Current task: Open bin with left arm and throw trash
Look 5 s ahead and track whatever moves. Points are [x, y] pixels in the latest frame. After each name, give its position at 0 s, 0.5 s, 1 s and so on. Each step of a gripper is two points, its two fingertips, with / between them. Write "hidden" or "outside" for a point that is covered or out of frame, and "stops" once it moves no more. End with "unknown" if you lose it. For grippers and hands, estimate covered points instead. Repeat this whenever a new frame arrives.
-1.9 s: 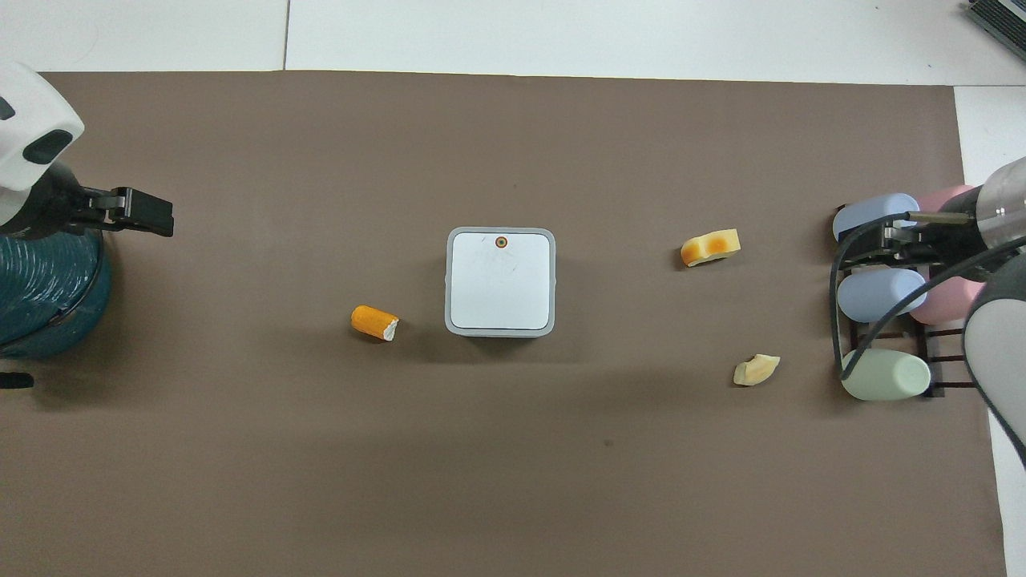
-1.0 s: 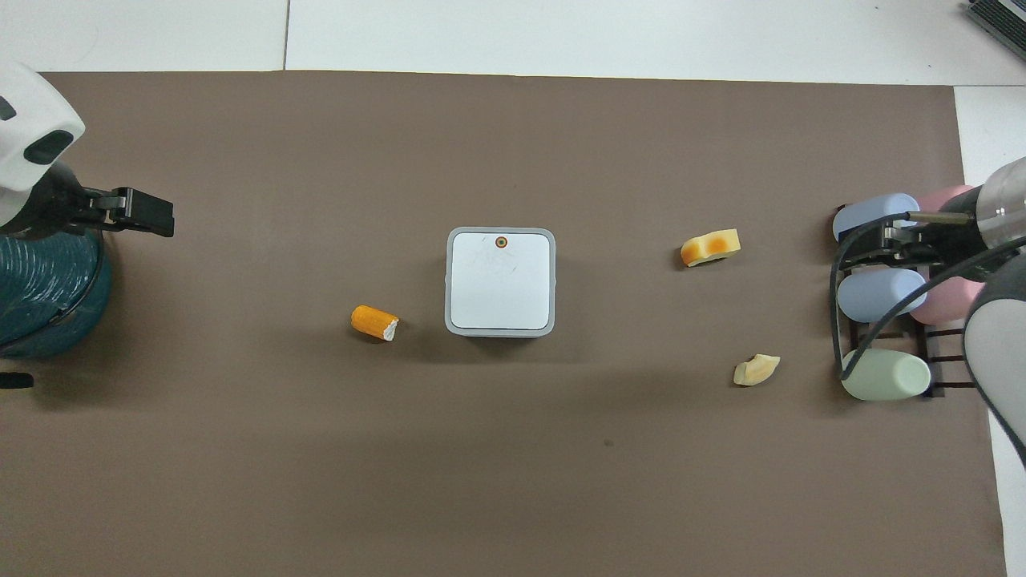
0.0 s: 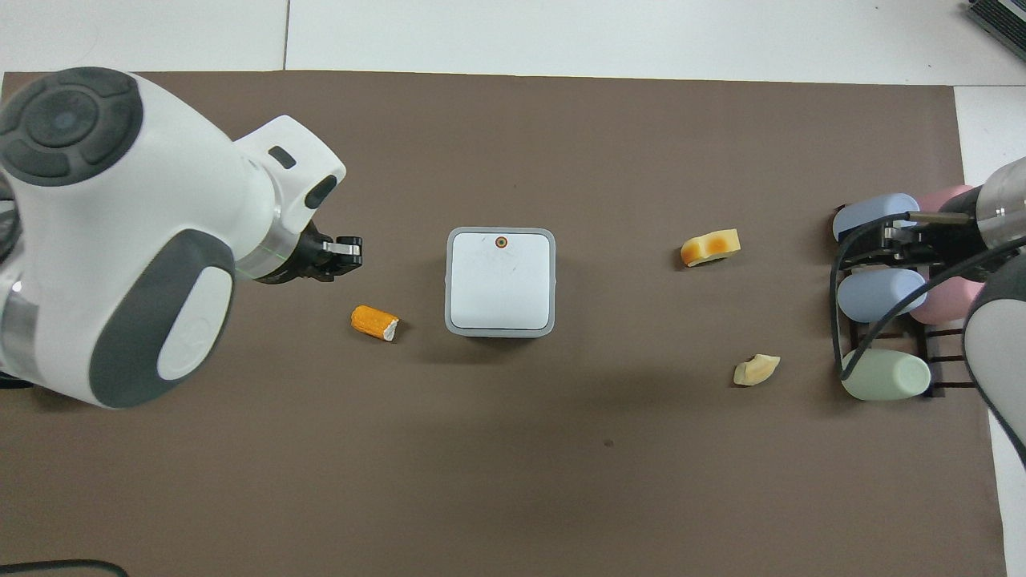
white bin lid: [500, 280] [500, 280] [500, 280] [500, 280] [500, 280] [500, 282] [500, 312] stops
pale cream food scrap: [757, 370] [757, 370] [757, 370] [757, 370] [757, 370] [757, 370] [757, 370] [757, 370] [757, 370] [757, 366] [752, 326]
robot's left gripper: [322, 269]/[321, 269] [420, 252]/[419, 252] [480, 253]/[480, 253] [505, 251]/[505, 251] [508, 251]/[507, 251] [466, 257]/[466, 257] [399, 242]/[398, 242] [386, 214]/[364, 216] [397, 256]/[341, 256] [383, 270]/[326, 291] [384, 277]/[348, 325]
robot's right gripper: [925, 271]/[840, 262] [925, 271]/[840, 262] [925, 271]/[840, 262] [925, 271]/[840, 262] [912, 277]/[826, 270] [915, 269]/[837, 262] [852, 269]/[785, 265] [816, 331]/[755, 327] [793, 368]/[738, 365] [770, 372]/[755, 372] [739, 295]/[733, 293]

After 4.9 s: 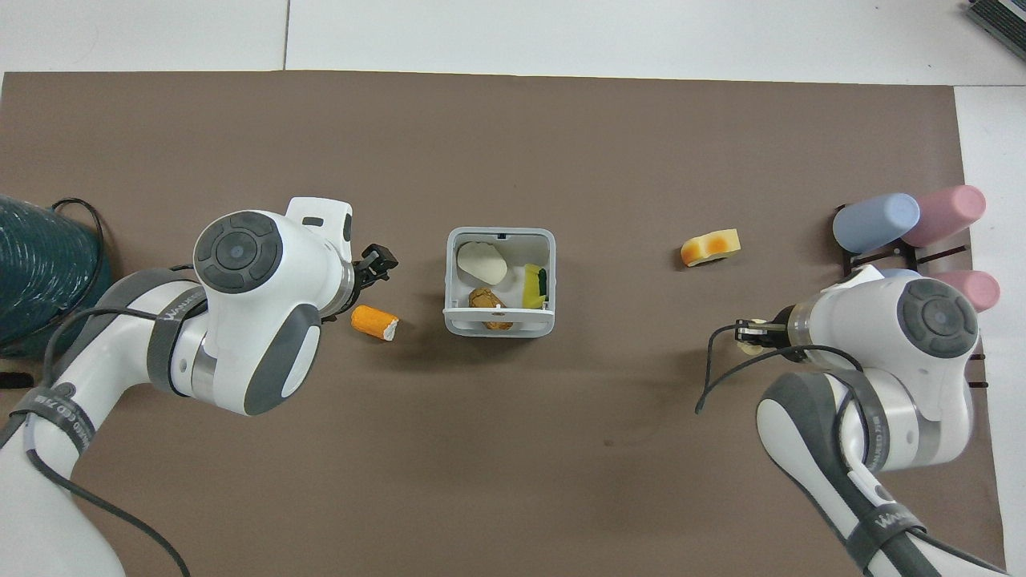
orange food piece: [375, 322] [375, 322] [376, 320] [378, 317] [374, 276] [364, 219] [388, 220] [461, 259] [482, 271] [477, 269] [471, 268]
pale cream food scrap: [757, 340] [733, 276] [603, 214] [524, 210] [497, 261] [497, 285] [497, 284] [501, 285] [502, 285] [505, 287] [516, 290]
yellow-orange bread piece: [710, 247] [710, 247] hidden [710, 247] [710, 247] hidden hidden [710, 247] [710, 247] [709, 244] [708, 210]
robot's left gripper: [379, 275]/[338, 320] [388, 281]/[364, 334] [382, 289]/[366, 337] [379, 297]/[371, 320] [368, 243]/[357, 268] [360, 192]/[349, 219] [403, 205]/[388, 230] [485, 248]/[460, 264] [489, 248]/[460, 259] [503, 243]/[438, 268] [398, 220]/[325, 238]
robot's right gripper: [745, 314]/[739, 313] [697, 230]/[691, 227] [583, 197]/[578, 193] [511, 227]/[506, 223] [507, 274]/[481, 248] [549, 259]/[503, 213] [667, 222]/[624, 178] [709, 264]/[672, 221] [730, 278]/[699, 234] [716, 268]/[696, 239] [716, 211]/[713, 206]

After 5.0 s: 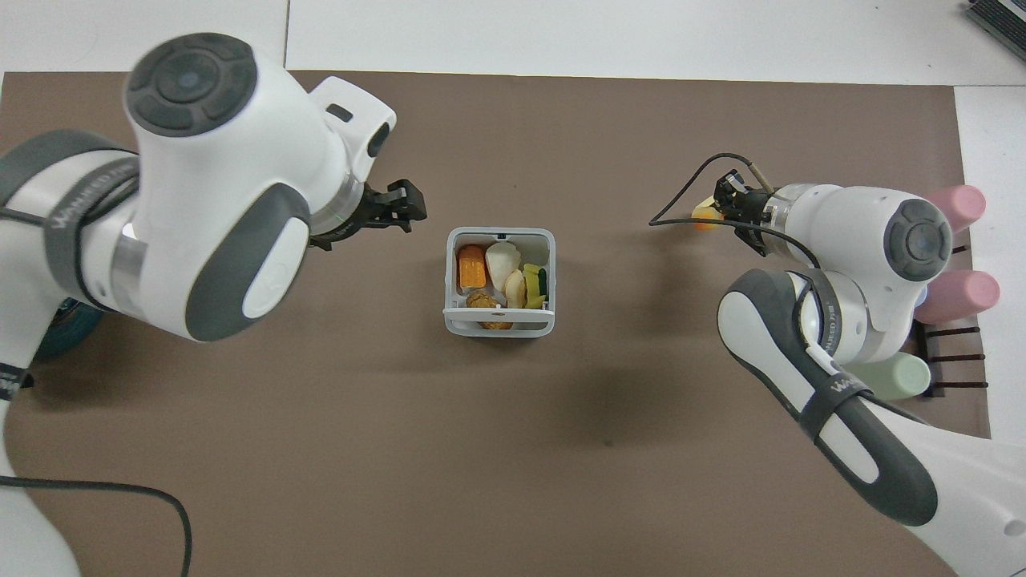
yellow-orange bread piece: [712, 212] [661, 196] [616, 201] [508, 237] [492, 261] stops
robot's left gripper: [411, 224]/[338, 242] [264, 206]/[184, 212] [176, 220]/[92, 216] [179, 250]/[96, 245] [158, 260]/[74, 254] [148, 258]/[65, 248] [164, 240]/[82, 229] stops
robot's right gripper: [716, 213]/[713, 208] [640, 198]/[638, 195] [550, 210]/[548, 206] [495, 267]/[488, 255] [514, 281]/[483, 229] [515, 271]/[481, 215] [659, 299]/[607, 250] [832, 300]/[760, 277] [903, 280]/[823, 266] [948, 275]/[866, 266] [935, 280]/[854, 273]

